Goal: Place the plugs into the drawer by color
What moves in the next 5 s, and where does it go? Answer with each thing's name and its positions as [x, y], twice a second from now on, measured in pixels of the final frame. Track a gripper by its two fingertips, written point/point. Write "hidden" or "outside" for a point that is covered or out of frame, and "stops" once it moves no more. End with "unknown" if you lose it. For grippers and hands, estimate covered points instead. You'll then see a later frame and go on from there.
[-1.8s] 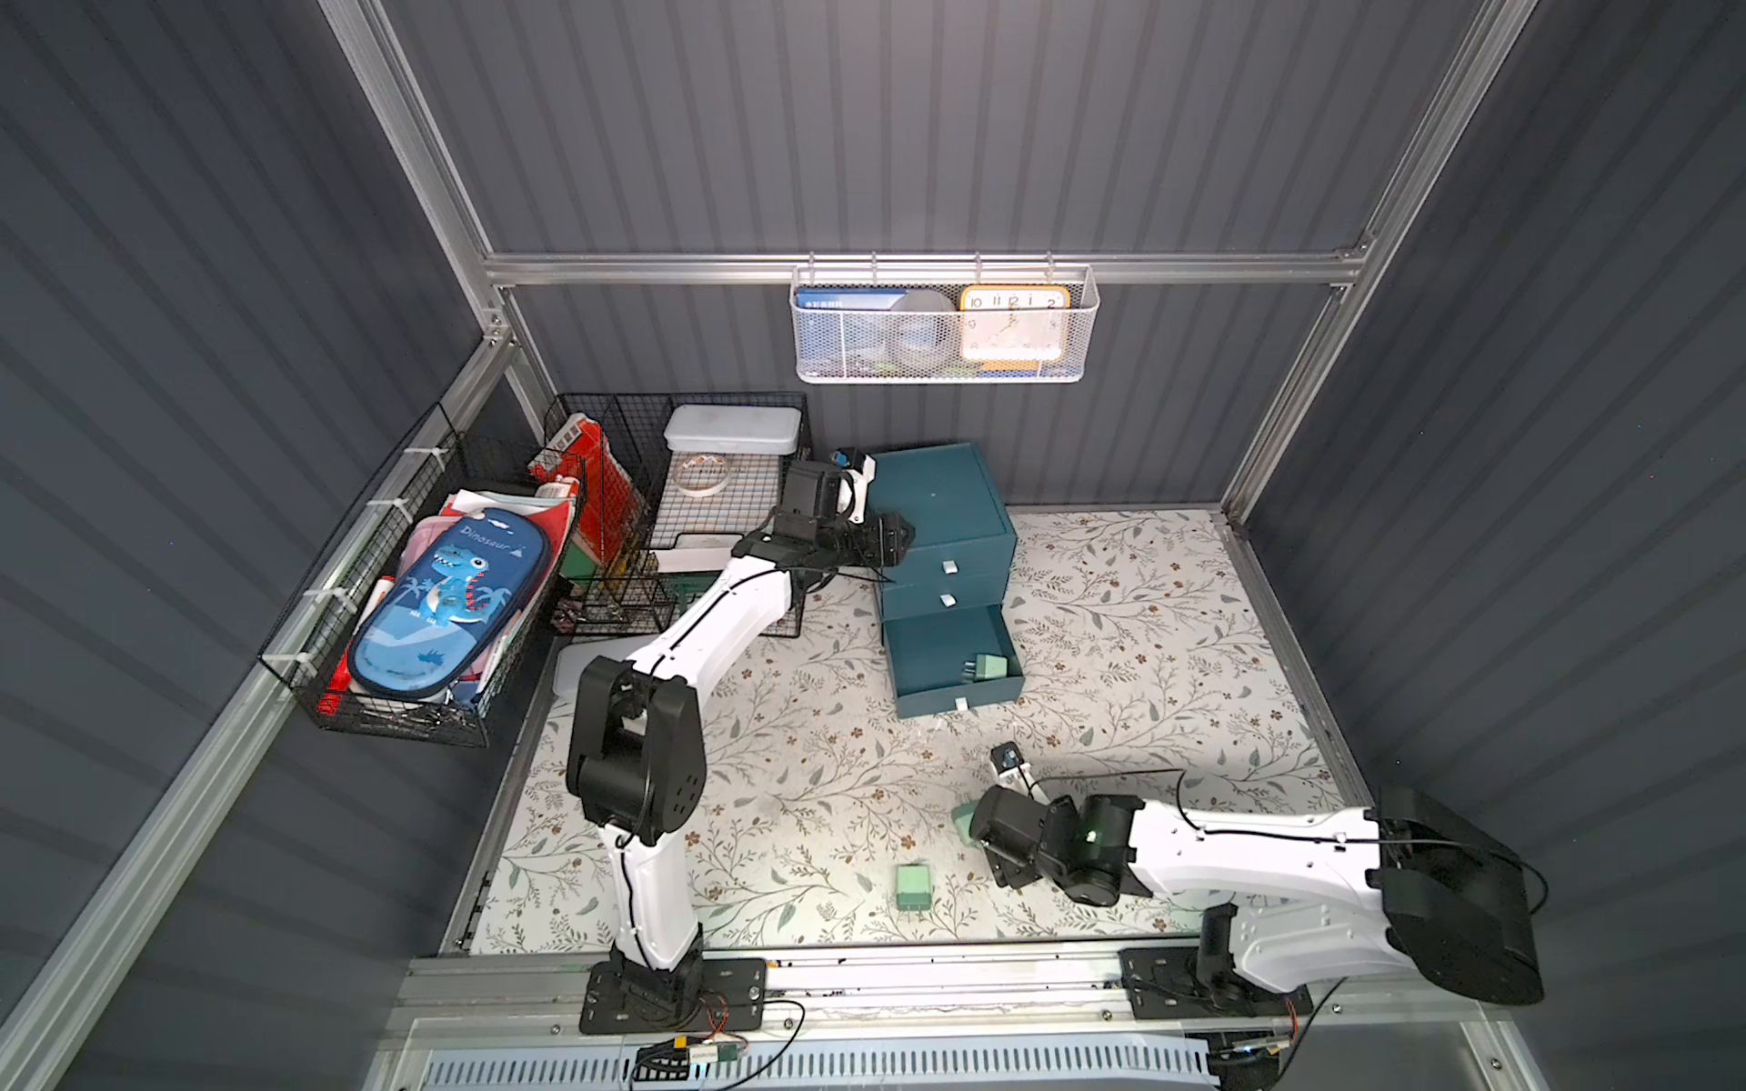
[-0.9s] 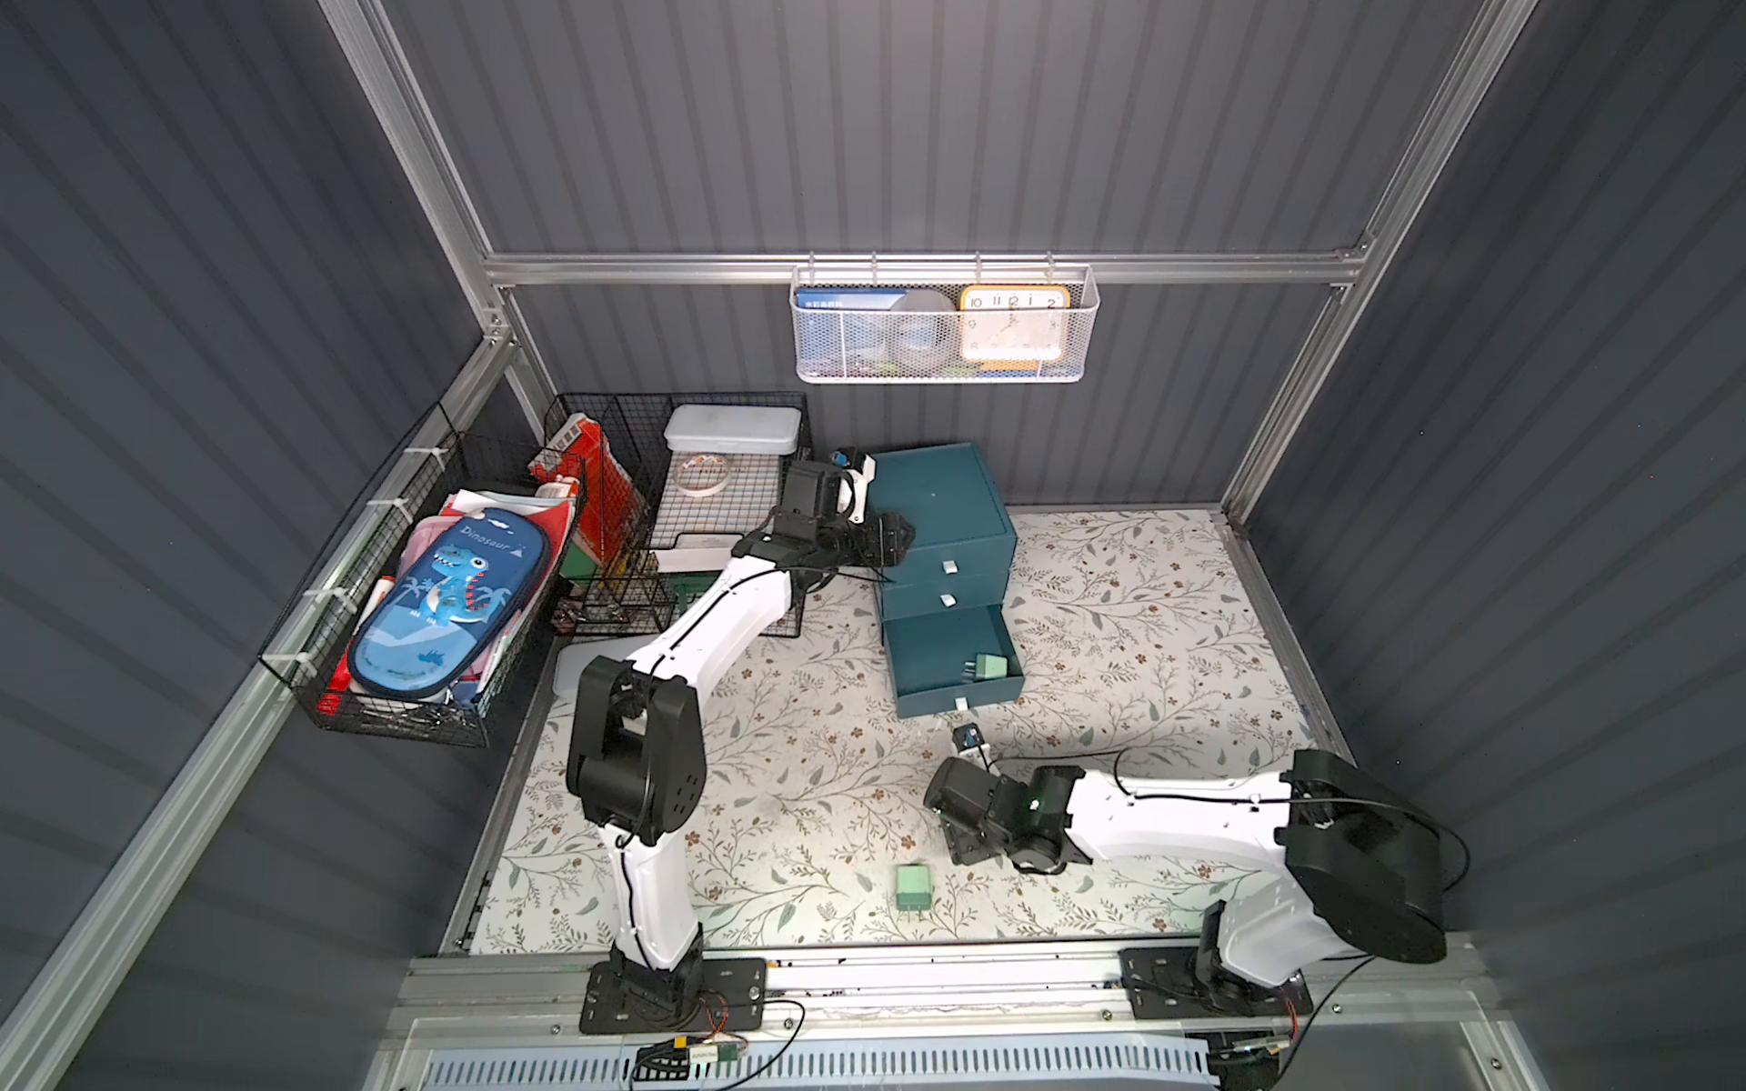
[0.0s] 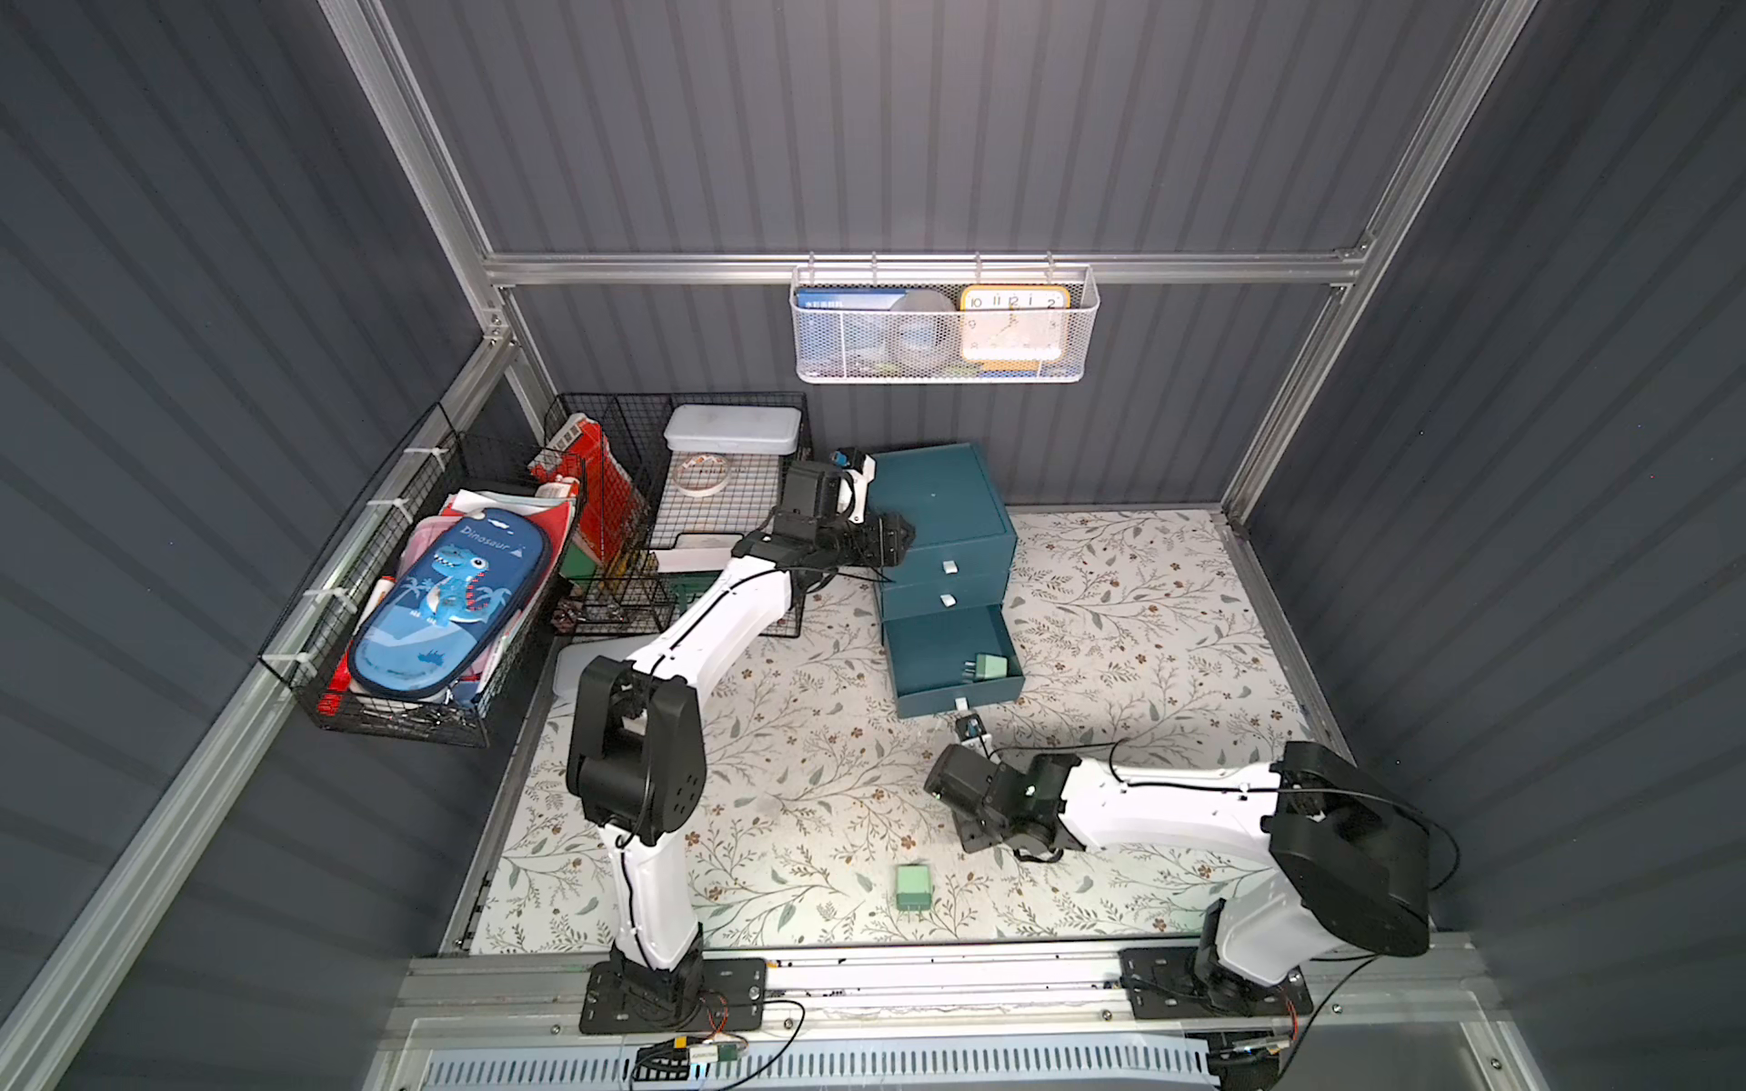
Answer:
right gripper: [947, 813]/[960, 783] [963, 734]/[988, 715] [949, 676]/[977, 663] [945, 678]/[973, 665] [944, 680]/[972, 667] [944, 682]/[974, 668] [944, 682]/[977, 671] [952, 693]/[982, 676] [906, 903]/[927, 873] [904, 901]/[925, 871] [912, 878]/[926, 848]

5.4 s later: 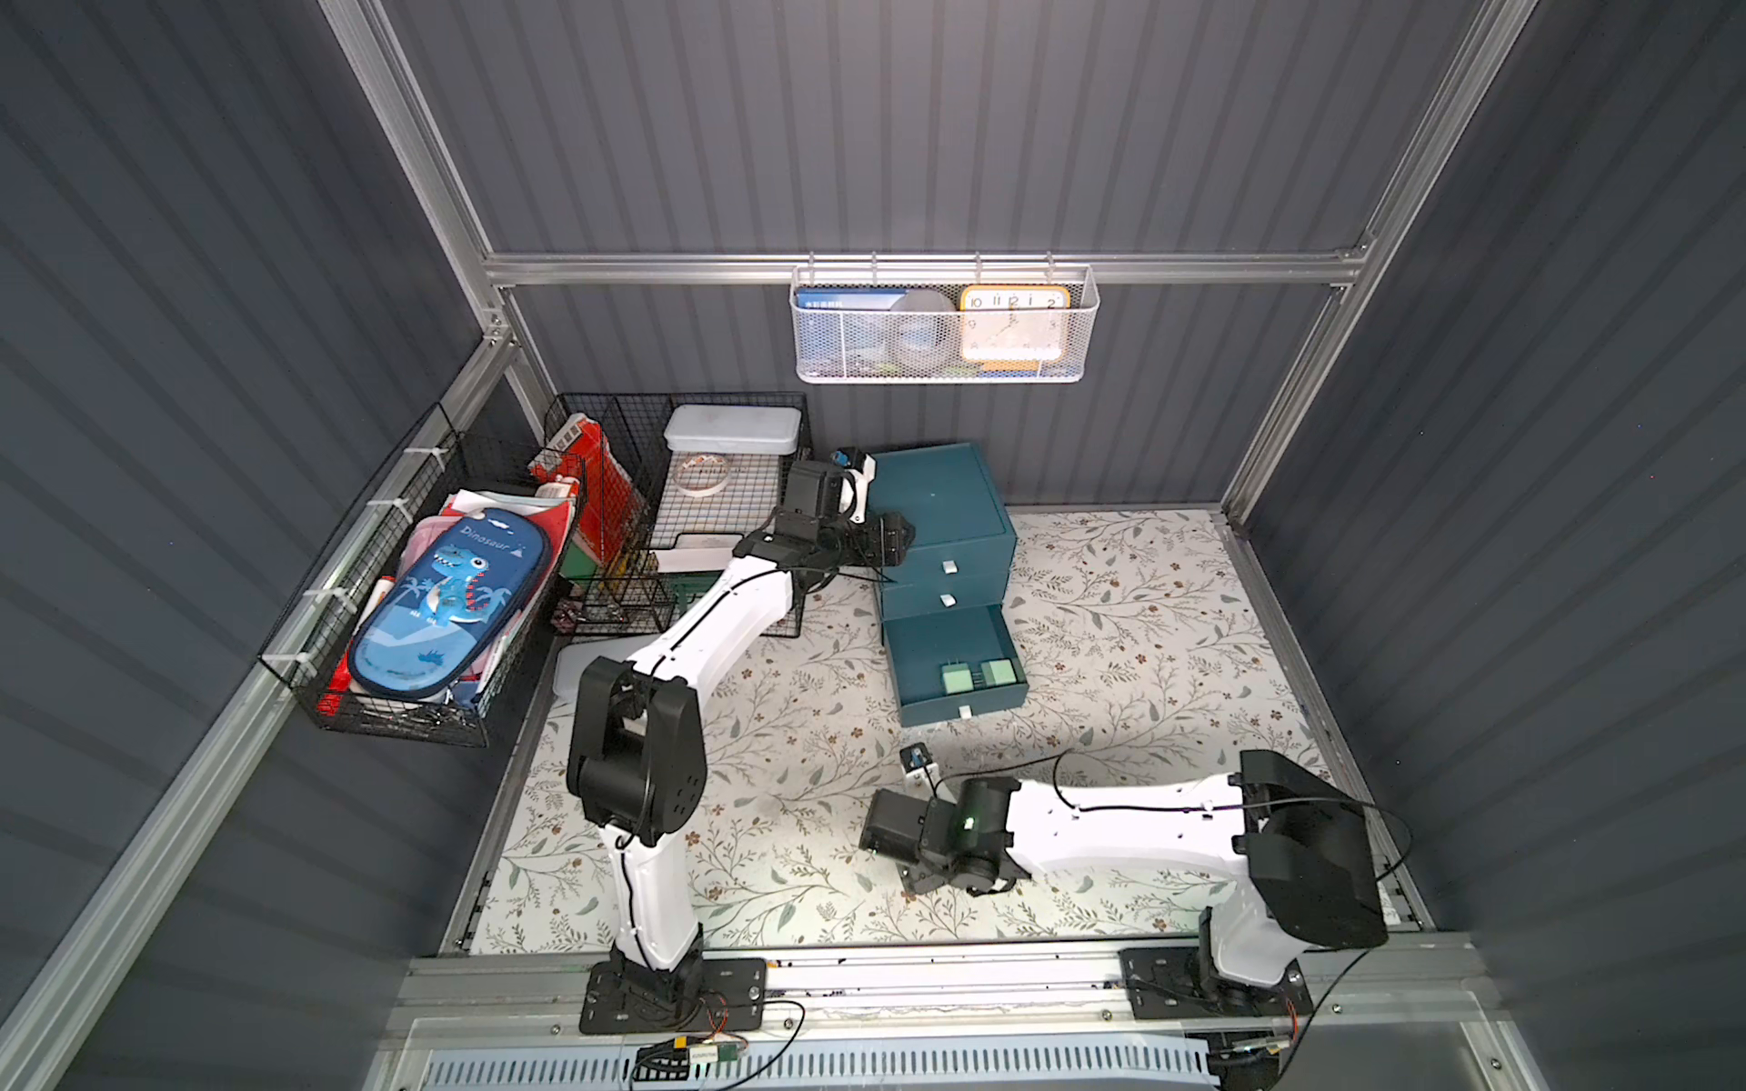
green plug: [958, 676] [958, 676] [958, 676] hidden hidden hidden hidden [950, 668] [944, 644] hidden hidden
green plug: [999, 671] [999, 671] [999, 671] hidden hidden hidden hidden [991, 660] [985, 638] hidden hidden
teal drawer: [955, 668] [955, 668] [955, 668] [955, 668] [955, 668] [955, 668] [954, 668] [951, 660] [946, 635] [943, 618] [941, 611]
right gripper: [884, 854]/[898, 824] [893, 816]/[908, 788] [901, 778]/[919, 753] [900, 685]/[925, 666] [899, 681]/[927, 666] [908, 679]/[933, 658] [931, 690]/[946, 660] [952, 727]/[964, 708] [939, 695]/[952, 676] [925, 664]/[940, 647] [957, 654]/[964, 627]

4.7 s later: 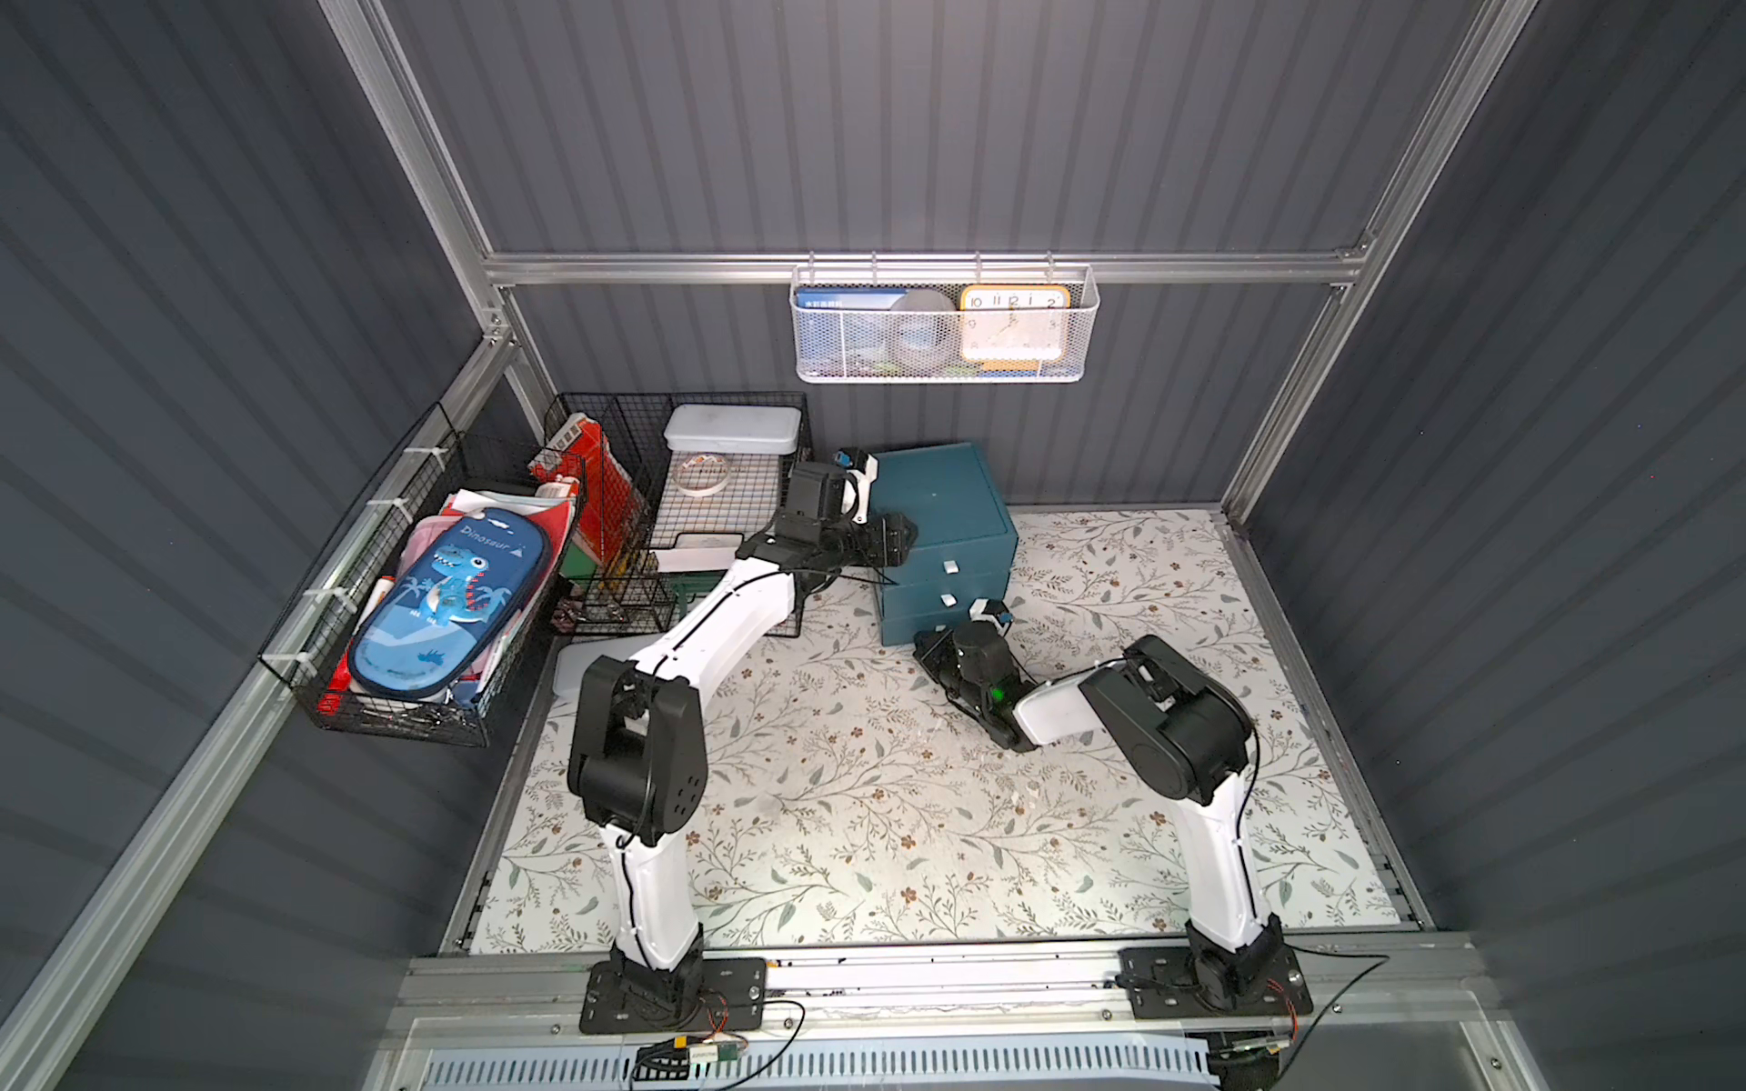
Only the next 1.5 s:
left gripper: [911, 529]/[911, 551] [870, 556]/[870, 586] [704, 657]/[794, 666] [675, 624]/[765, 627]
right gripper: [919, 652]/[936, 636] [982, 655]/[982, 622] [1108, 674]/[1209, 685] [1117, 654]/[1203, 665]

